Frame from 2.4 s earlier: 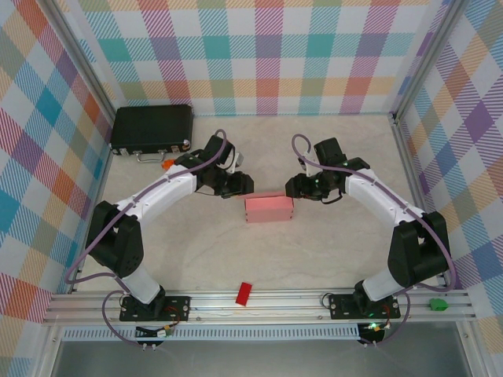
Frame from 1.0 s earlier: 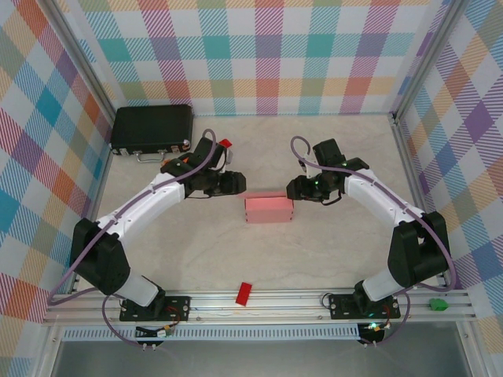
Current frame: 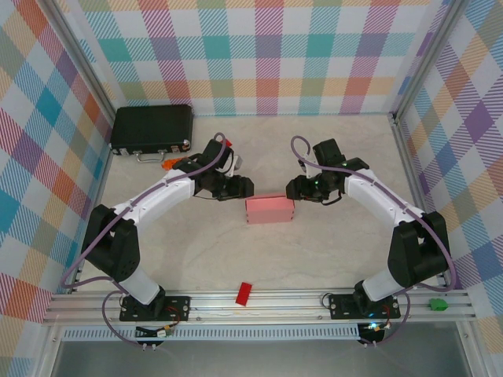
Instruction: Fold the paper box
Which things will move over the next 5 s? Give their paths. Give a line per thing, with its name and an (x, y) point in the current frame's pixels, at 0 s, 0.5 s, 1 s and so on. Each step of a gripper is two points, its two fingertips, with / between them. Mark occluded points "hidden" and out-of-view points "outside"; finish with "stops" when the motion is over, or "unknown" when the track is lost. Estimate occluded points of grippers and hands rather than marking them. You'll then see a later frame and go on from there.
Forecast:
robot's left gripper: (238, 196)/(251, 194) (236, 195)/(254, 192) (238, 196)/(255, 194) (240, 198)/(257, 194) (244, 198)/(260, 193) (247, 199)/(259, 196) (245, 201)/(255, 199) (246, 202)/(255, 200) (245, 203)/(252, 202) (243, 205)/(250, 204) (238, 197)/(247, 196)

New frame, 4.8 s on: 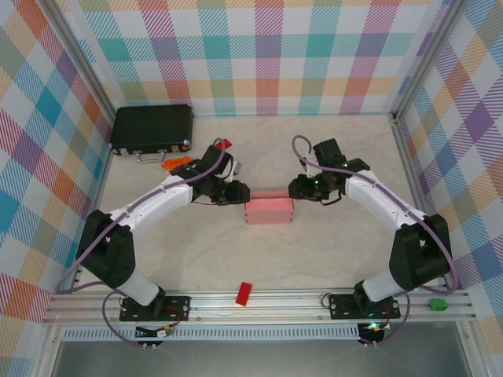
robot's left gripper: (239, 200)/(248, 199) (238, 197)/(246, 196) (239, 197)/(245, 197) (243, 197)/(245, 197) (243, 198)/(245, 198) (243, 199)/(245, 199) (243, 201)/(245, 201) (243, 205)/(245, 205) (243, 208)/(245, 208) (241, 210)/(245, 210) (238, 205)/(246, 206)
robot's right gripper: (290, 195)/(297, 196) (292, 196)/(298, 197) (293, 196)/(297, 197) (293, 197)/(295, 197) (292, 197)/(294, 197) (292, 197)/(294, 198) (292, 198)/(293, 198) (291, 201)/(293, 201) (292, 206)/(293, 206) (294, 209)/(299, 210) (295, 205)/(300, 205)

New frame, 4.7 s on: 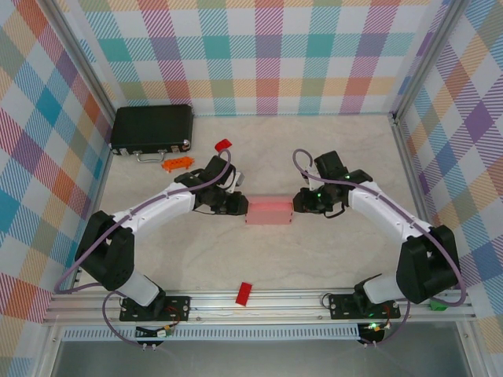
pink paper box: (268, 210) (268, 210) (268, 212) (269, 214) (268, 217) stops
robot's left gripper: (240, 210)/(246, 210) (236, 200)/(246, 201) (241, 199)/(251, 199) (241, 207)/(251, 207) (243, 214)/(251, 215) (245, 230)/(255, 233) (241, 228)/(254, 232) (210, 193)/(233, 194) (156, 186)/(182, 185) (152, 191)/(179, 190) (163, 185)/(189, 185)
robot's right gripper: (295, 208)/(300, 209) (293, 198)/(299, 198) (289, 198)/(296, 199) (288, 206)/(295, 207) (288, 212)/(294, 212) (292, 229)/(298, 230) (293, 228)/(299, 229) (304, 201)/(314, 203) (348, 185)/(361, 189) (348, 182)/(363, 187) (341, 179)/(356, 180)

